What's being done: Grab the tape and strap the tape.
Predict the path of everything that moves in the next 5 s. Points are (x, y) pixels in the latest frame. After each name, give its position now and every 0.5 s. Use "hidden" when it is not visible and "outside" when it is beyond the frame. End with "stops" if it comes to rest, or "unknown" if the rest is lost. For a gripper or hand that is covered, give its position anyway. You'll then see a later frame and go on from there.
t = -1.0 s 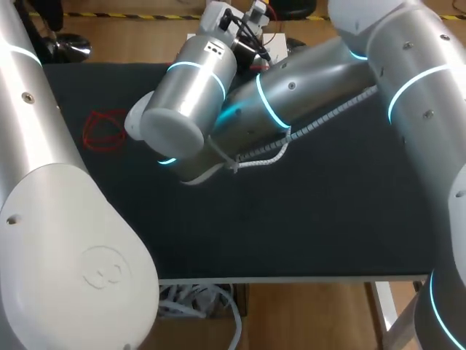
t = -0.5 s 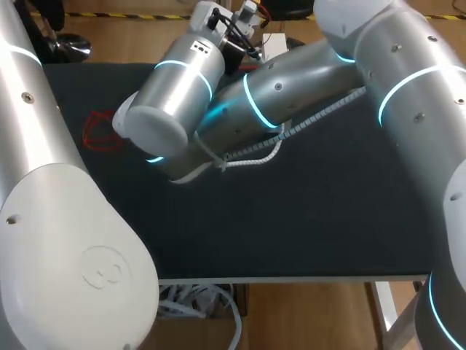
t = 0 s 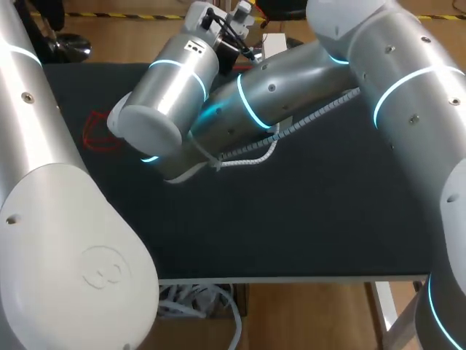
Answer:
thin red string: (262, 39) hidden hidden hidden hidden hidden hidden hidden hidden hidden (218, 17)
robot's right gripper: (249, 2) (246, 1) outside outside outside outside outside outside outside outside (231, 3)

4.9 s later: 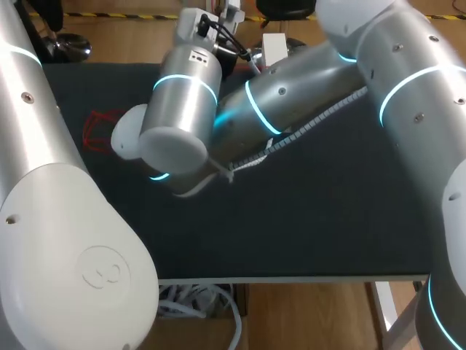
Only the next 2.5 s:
thin red string: (217, 15) (221, 26) (230, 36) (232, 38) (204, 44) (159, 39)
robot's right gripper: (230, 1) (253, 10) (303, 9) (310, 8) stops

